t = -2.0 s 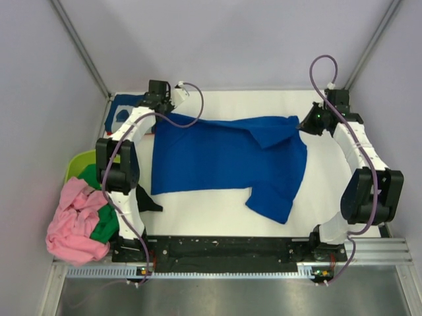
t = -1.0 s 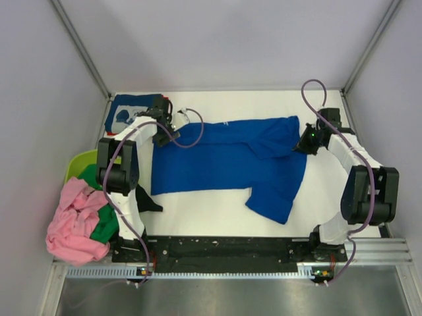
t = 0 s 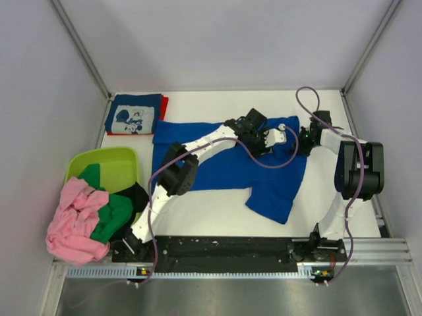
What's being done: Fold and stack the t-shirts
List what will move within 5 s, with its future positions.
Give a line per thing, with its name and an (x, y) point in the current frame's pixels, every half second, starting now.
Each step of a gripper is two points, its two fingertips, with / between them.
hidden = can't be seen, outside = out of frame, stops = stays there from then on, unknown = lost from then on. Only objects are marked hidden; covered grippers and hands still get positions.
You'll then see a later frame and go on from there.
blue printed t-shirt: (233, 161) (233, 161) (233, 162) (233, 163) (233, 163) (233, 163) (233, 163) (233, 162) (233, 158) (231, 151) (229, 145)
robot's left gripper: (259, 147)/(261, 158) (261, 153)/(262, 164) (259, 156)/(259, 156) (250, 156)/(250, 156) (241, 153)/(242, 166) (171, 168)/(173, 181) (155, 182)/(158, 194) (151, 186)/(152, 189) (153, 174)/(153, 174) (156, 149)/(156, 149) (152, 150)/(152, 150)
robot's right gripper: (287, 152)/(288, 153) (287, 153)/(287, 153) (287, 153)/(287, 153) (285, 163)/(286, 163) (286, 152)/(297, 156) (264, 178)/(272, 164) (283, 225)/(279, 208) (277, 222)/(276, 219) (278, 190)/(278, 190) (281, 138)/(281, 137) (279, 122)/(280, 122)

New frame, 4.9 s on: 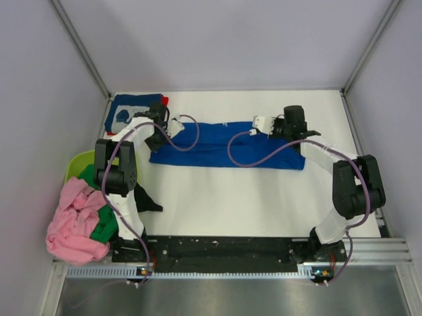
blue printed t-shirt: (229, 145) (229, 145) (228, 144) (228, 144) (228, 144) (229, 144) (229, 144) (228, 151) (228, 152) (232, 155) (240, 161)
robot's left gripper: (153, 150)/(153, 150) (152, 151)/(152, 151) (136, 128)/(143, 133) (177, 145)/(179, 148) (183, 144)/(185, 147) (164, 130)/(168, 134) (154, 156)/(157, 159) (179, 189)/(181, 198) (158, 157)/(165, 163) (189, 200)/(189, 202) (196, 191)/(194, 210)
robot's right gripper: (280, 125)/(280, 124) (278, 118)/(278, 118) (281, 102)/(292, 93) (285, 127)/(286, 127) (289, 156)/(290, 156) (298, 156)/(301, 157) (303, 153)/(304, 154) (296, 116)/(300, 118) (293, 127)/(302, 132) (281, 109)/(284, 111) (274, 112)/(289, 114)

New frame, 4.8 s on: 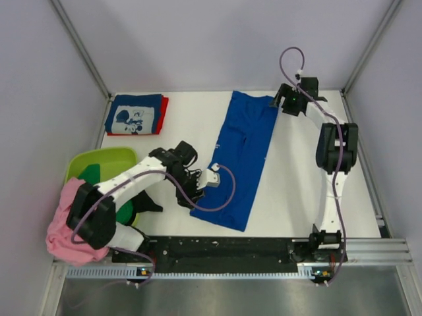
blue printed t-shirt: (240, 161) (240, 161) (240, 161) (240, 155) (241, 146) (241, 141) (241, 137) (241, 134) stops
robot's left gripper: (194, 199)/(194, 209) (193, 207)/(187, 224) (196, 208)/(192, 218) (196, 218)/(196, 218) (209, 166)/(209, 166) (217, 140)/(217, 140) (219, 137)/(219, 137) (213, 112)/(220, 121) (211, 137)/(213, 154) (209, 164)/(207, 179) (214, 159)/(213, 175)
robot's right gripper: (269, 105)/(282, 111) (238, 182)/(245, 163) (245, 233)/(239, 215) (241, 224)/(241, 224) (253, 175)/(253, 174) (260, 153)/(260, 152) (261, 146)/(261, 145) (274, 127)/(279, 120) (256, 151)/(264, 133) (250, 183)/(253, 165) (254, 180)/(256, 168)

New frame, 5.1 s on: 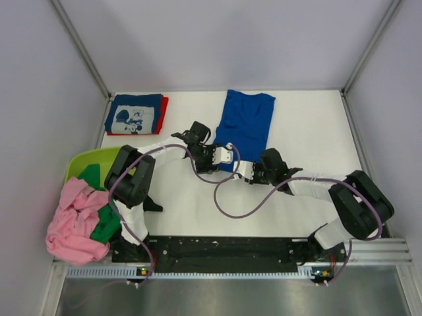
blue printed t-shirt: (243, 134) (246, 140) (233, 173) (233, 173) (235, 167) (235, 164) (235, 162) (237, 160) (239, 158) (236, 158) (187, 123)
robot's left gripper: (213, 161)/(212, 173) (209, 169)/(209, 169) (191, 199)/(191, 199) (201, 159)/(201, 159) (214, 139)/(214, 139) (210, 131)/(214, 136) (204, 127)/(211, 133) (207, 138)/(218, 145) (213, 146)/(225, 149) (221, 150)/(221, 150) (174, 112)/(174, 112)
robot's right gripper: (255, 175)/(255, 169) (255, 179)/(255, 178) (251, 208)/(251, 207) (260, 170)/(260, 169) (265, 151)/(266, 151) (272, 149)/(277, 146) (265, 148)/(267, 147) (263, 143)/(267, 144) (261, 145)/(281, 148) (270, 139)/(292, 141) (276, 145)/(298, 146)

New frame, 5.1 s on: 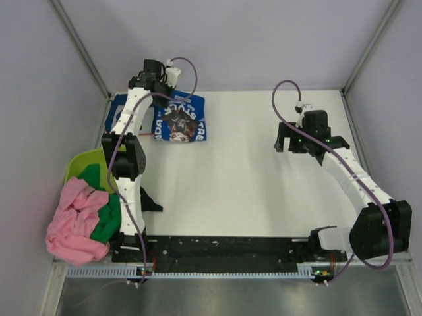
blue printed t-shirt: (180, 117) (162, 105) (152, 100) (142, 100) (136, 104) (130, 108) (130, 109) (130, 109) (130, 110) (130, 114) (132, 115)
robot's left gripper: (167, 107)/(167, 107) (149, 91)/(149, 91) (136, 78)/(136, 78) (123, 87)/(123, 87) (115, 89)/(129, 101) (152, 103)/(161, 114) (153, 114)/(157, 117) (154, 116)/(154, 117) (152, 112)/(152, 112) (150, 123)/(150, 123) (155, 136)/(157, 140)

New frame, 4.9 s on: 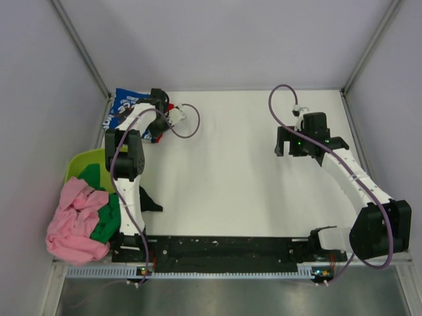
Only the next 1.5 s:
robot's left gripper: (155, 137)/(156, 139) (151, 127)/(164, 142) (154, 163)/(171, 177) (150, 167)/(170, 176)
robot's right gripper: (276, 150)/(299, 149) (278, 151)/(302, 150) (286, 155)/(309, 159) (290, 160)/(312, 166)

